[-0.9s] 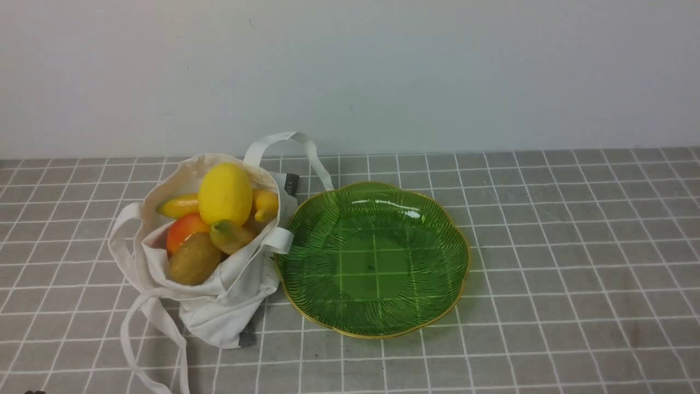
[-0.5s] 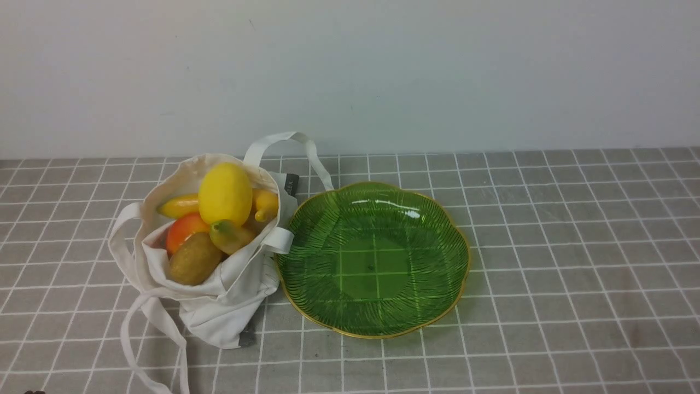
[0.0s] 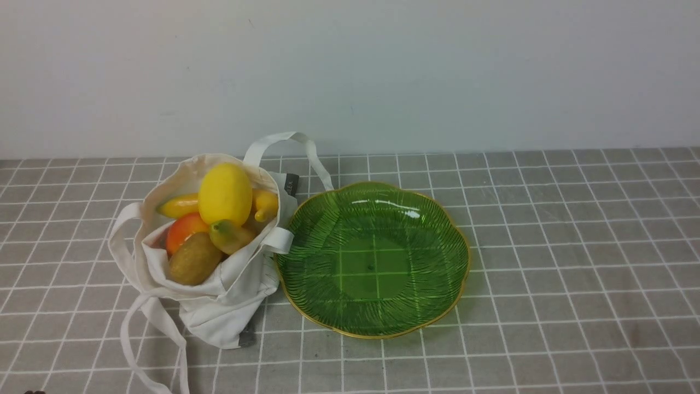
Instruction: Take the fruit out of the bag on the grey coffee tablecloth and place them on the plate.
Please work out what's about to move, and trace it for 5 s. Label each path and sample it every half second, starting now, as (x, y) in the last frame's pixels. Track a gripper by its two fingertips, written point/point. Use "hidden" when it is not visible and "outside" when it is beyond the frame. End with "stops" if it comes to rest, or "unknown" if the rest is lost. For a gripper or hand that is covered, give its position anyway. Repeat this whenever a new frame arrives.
long yellow banana with green tip: (240, 234) (240, 234) (240, 234) (240, 234) (240, 234) (240, 234) (240, 234) (238, 234) (229, 207) (266, 193) (336, 192)
yellow lemon: (225, 196) (225, 196) (225, 196) (225, 196) (225, 196) (225, 196) (225, 196) hidden (142, 239) (148, 234) (153, 230)
curved yellow banana: (221, 205) (221, 205) (221, 205) (221, 205) (221, 205) (221, 205) (221, 205) (223, 202) (202, 199) (215, 199) (237, 202)
red-orange peach: (190, 235) (190, 235) (190, 235) (190, 235) hidden hidden (190, 235) (186, 237) (201, 231) (208, 229) (209, 229)
robot's left gripper: outside outside (110, 388)/(110, 388) (73, 297)/(73, 297) (125, 310)/(125, 310) (203, 229)/(207, 230) (201, 219)/(241, 231) (212, 241)/(238, 249) (184, 198)/(212, 206) (212, 191)/(241, 198) (289, 196)/(316, 202)

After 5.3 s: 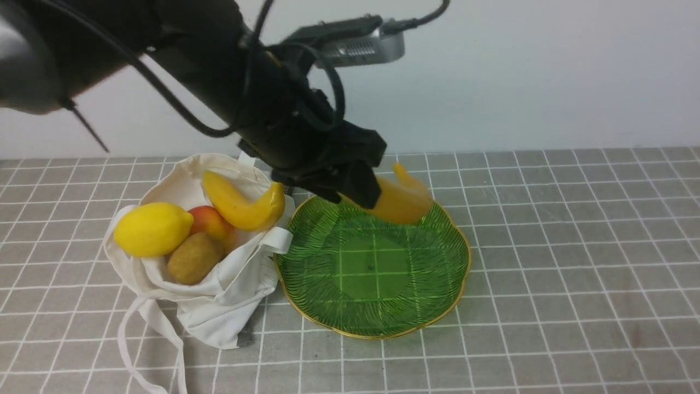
long yellow banana with green tip: (392, 197) (404, 246) (401, 267) (408, 264) (408, 267) (415, 270) stops
robot's left gripper: (349, 198)/(374, 202) (366, 240)/(398, 249) (334, 181)/(354, 192) (221, 142)/(221, 142) (122, 337)/(122, 337) (129, 380)/(129, 380) (108, 373)/(108, 373) outside outside stops

